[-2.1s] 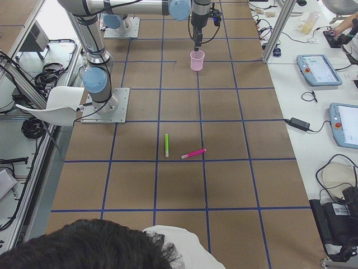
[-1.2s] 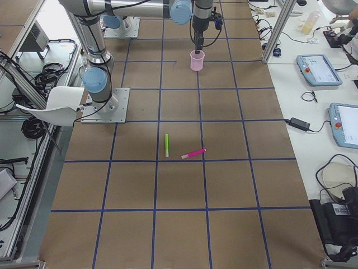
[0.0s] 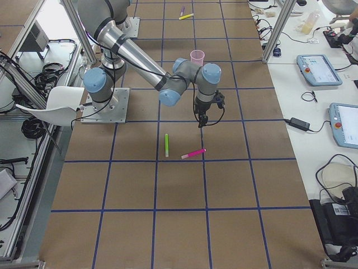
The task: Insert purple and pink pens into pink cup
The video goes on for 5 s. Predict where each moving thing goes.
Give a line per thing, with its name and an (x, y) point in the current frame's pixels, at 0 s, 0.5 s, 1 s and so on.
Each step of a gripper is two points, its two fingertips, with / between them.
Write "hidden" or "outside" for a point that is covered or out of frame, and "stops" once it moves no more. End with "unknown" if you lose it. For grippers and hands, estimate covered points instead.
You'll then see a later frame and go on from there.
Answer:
pink pen: (194, 154) (194, 154) (194, 154) (194, 154) (196, 148) (200, 139) (203, 123) (205, 75) (206, 49) (204, 40) (202, 47)
robot's left gripper: outside outside outside outside (187, 3)/(177, 3) (190, 7)/(180, 8) (189, 10)/(181, 11) (186, 11)/(183, 12) (186, 8)/(185, 8) outside outside
robot's right gripper: (196, 112)/(199, 125) (199, 134)/(205, 148) (198, 143)/(205, 157) (199, 146)/(203, 157) (200, 150)/(202, 155) (202, 149)/(203, 152) (212, 114)/(214, 116) (215, 66)/(216, 69) (211, 33)/(213, 35) (211, 33)/(212, 34) (206, 39)/(208, 41)

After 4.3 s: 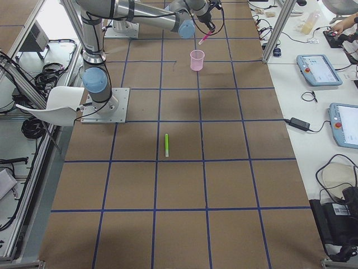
pink pen: (205, 37) (203, 44) (200, 51) (198, 58) stops
purple pen: hidden hidden hidden hidden hidden hidden hidden (196, 47) (195, 51) (195, 55) (195, 56)
robot's left gripper: (189, 2)/(188, 2) outside outside outside (195, 2)/(194, 3) (195, 17)/(194, 18) (195, 31)/(194, 32) (194, 40)/(193, 40) (193, 44)/(192, 45) (193, 48)/(192, 48) (196, 47)/(191, 49)
robot's right gripper: (212, 31)/(213, 32) (208, 37)/(209, 39) (205, 42)/(207, 44) (206, 43)/(208, 47) (210, 46)/(214, 57) (211, 53)/(213, 65) (205, 45)/(206, 58) (201, 44)/(202, 56) (201, 48)/(203, 60) stops

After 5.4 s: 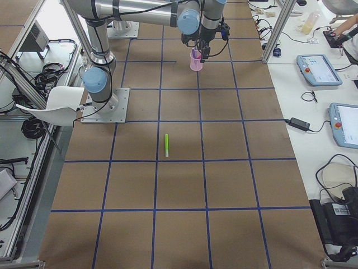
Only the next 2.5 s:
robot's left gripper: (201, 41)/(189, 46) (207, 17)/(196, 24) outside/(196, 3) outside outside outside
robot's right gripper: (200, 50)/(202, 62) (201, 48)/(202, 60) (198, 41)/(199, 52) (196, 39)/(196, 50) (196, 36)/(196, 46) (197, 33)/(198, 44)

